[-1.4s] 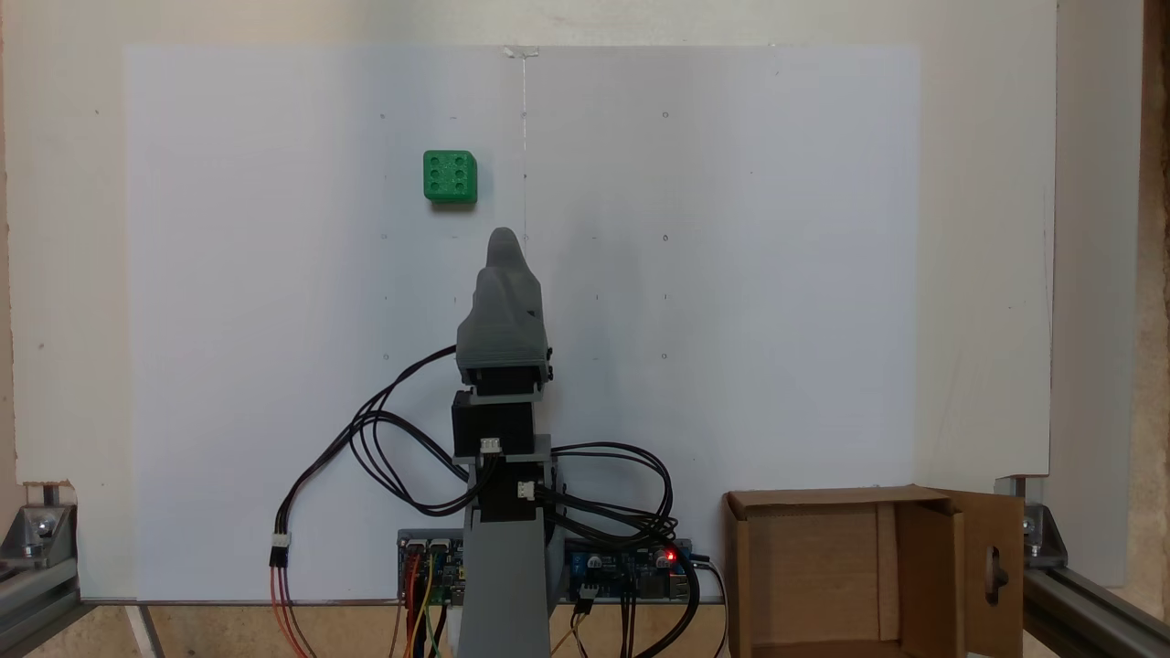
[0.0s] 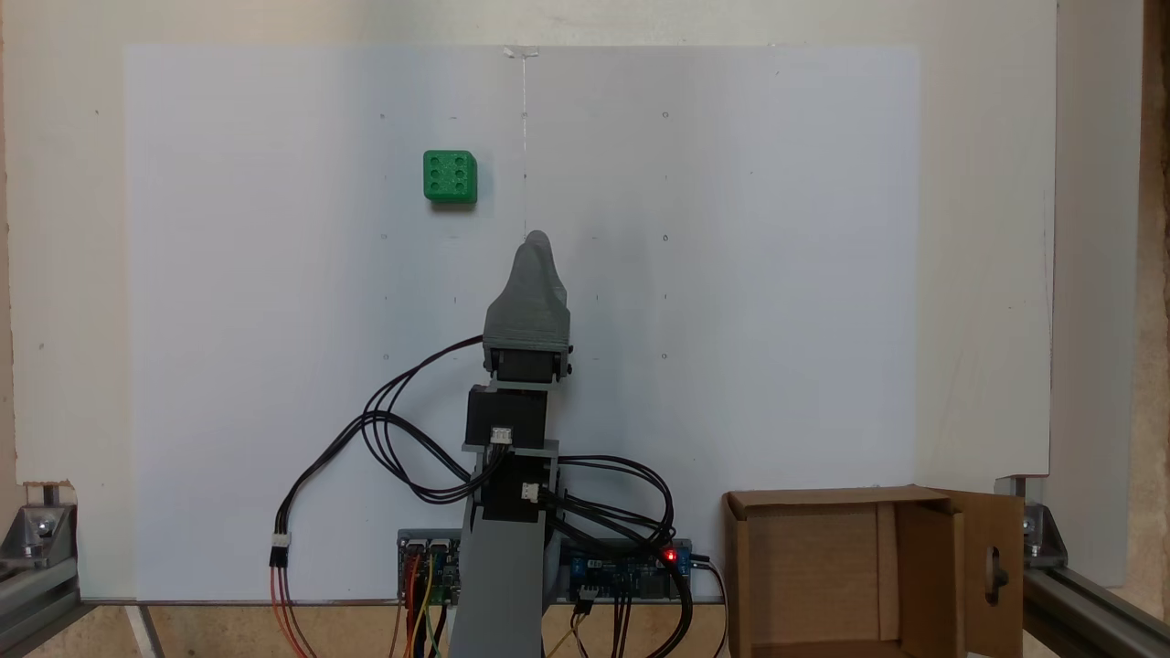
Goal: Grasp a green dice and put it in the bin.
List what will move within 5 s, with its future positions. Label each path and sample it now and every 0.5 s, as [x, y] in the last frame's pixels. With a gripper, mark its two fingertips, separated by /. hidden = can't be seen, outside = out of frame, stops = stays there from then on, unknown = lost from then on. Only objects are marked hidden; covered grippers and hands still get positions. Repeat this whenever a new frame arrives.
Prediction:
gripper: [530, 256]/[531, 251] [527, 255]/[529, 251] [530, 246]/[531, 245] [543, 167]/[536, 209] [543, 208]/[527, 274] [526, 171]/[509, 252] [482, 89]/[466, 178] [447, 102]/[435, 187] stops

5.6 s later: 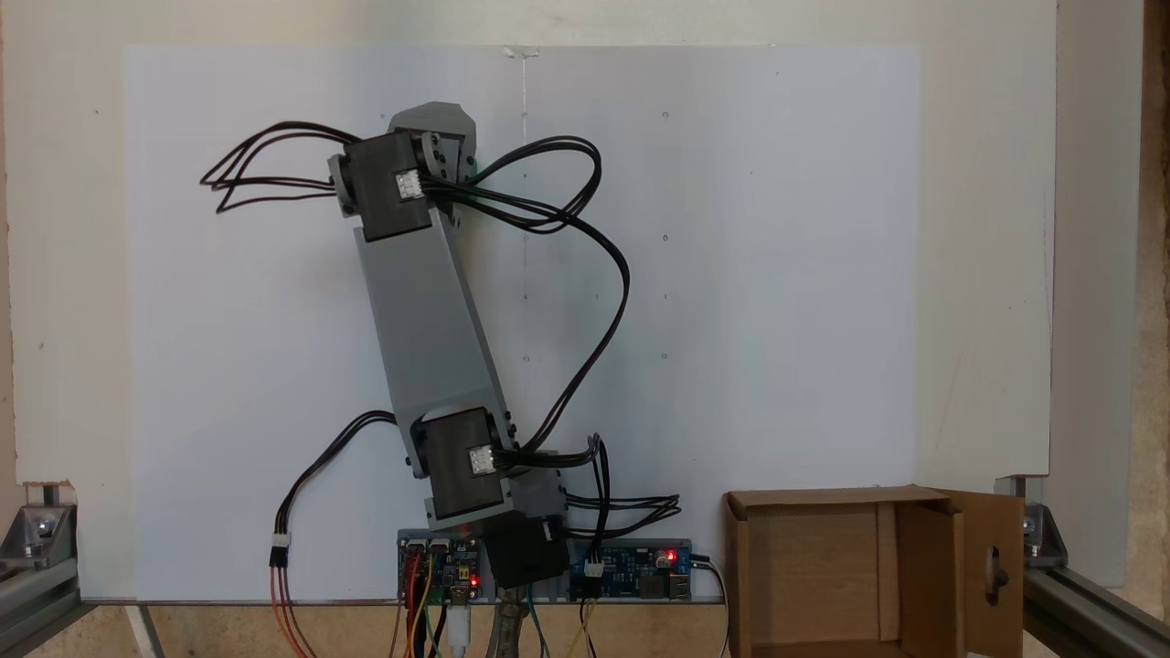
green dice: [450, 177] [450, 177] [450, 177] [450, 178] [454, 179] [456, 179] [457, 179] [457, 179] hidden hidden [766, 247]
gripper: [447, 107]/[436, 185] [450, 107]/[440, 182] [456, 119]/[445, 191] [459, 123]/[448, 193] [459, 121]/[449, 187] [461, 126]/[451, 188] [459, 156]/[453, 190] [470, 156]/[462, 191] [472, 171]/[462, 211] [590, 145]/[566, 179] [806, 218]/[770, 242]

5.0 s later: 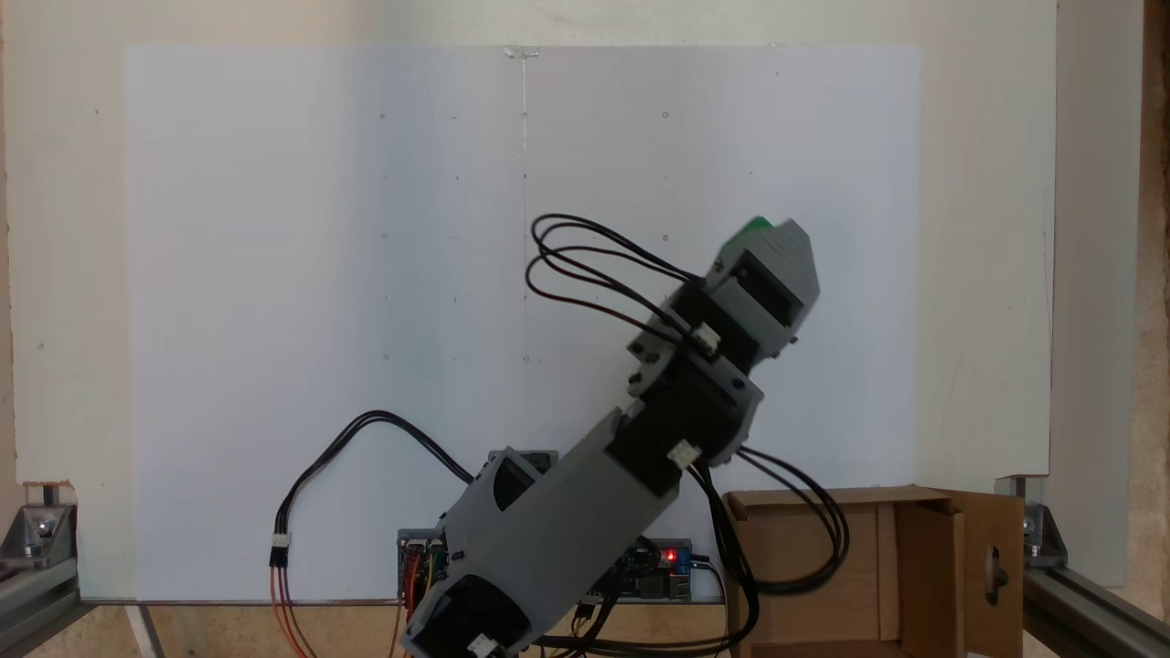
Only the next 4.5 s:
green dice: [766, 247] [863, 439] [870, 568] [856, 585] [852, 565] stops
gripper: [806, 218]/[770, 242] [935, 431]/[889, 436] [936, 583]/[893, 577] [913, 600]/[872, 597] [986, 595]/[904, 590] [1090, 338]/[998, 361] [678, 97]/[664, 160] [471, 130]/[495, 177] [479, 157]/[500, 183] [483, 217]/[503, 217]

